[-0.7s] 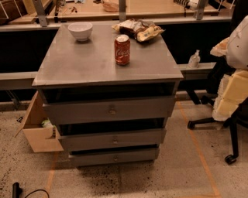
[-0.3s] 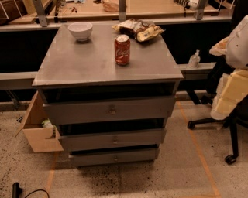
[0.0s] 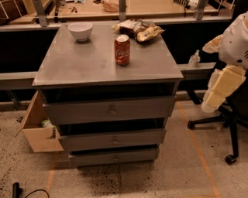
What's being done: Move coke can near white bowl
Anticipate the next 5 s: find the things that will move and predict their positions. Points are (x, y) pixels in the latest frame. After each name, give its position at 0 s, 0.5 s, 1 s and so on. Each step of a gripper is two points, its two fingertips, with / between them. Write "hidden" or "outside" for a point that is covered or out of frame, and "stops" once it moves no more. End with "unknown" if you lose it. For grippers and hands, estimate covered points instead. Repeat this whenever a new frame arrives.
red coke can: (122, 50) (122, 50) (122, 50) (122, 50) (122, 50) (122, 50) (122, 50) (121, 49) (115, 45) (108, 41) (99, 38)
robot gripper: (207, 109)/(204, 49) (178, 86)/(187, 37) (151, 69)/(168, 30) (133, 60)/(154, 29) (126, 62)/(149, 33) (120, 64)/(145, 37) (115, 64)/(134, 43) (115, 59)/(127, 46) (110, 54)/(120, 43) (102, 49)/(112, 39) (93, 45)/(104, 36)

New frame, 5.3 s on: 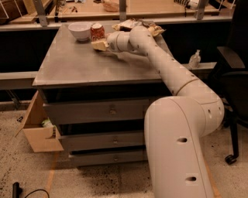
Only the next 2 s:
robot gripper: (93, 44)/(103, 35) (91, 43)/(102, 34) (87, 42)/(101, 31) (83, 45)/(107, 26) (90, 41)/(111, 26)

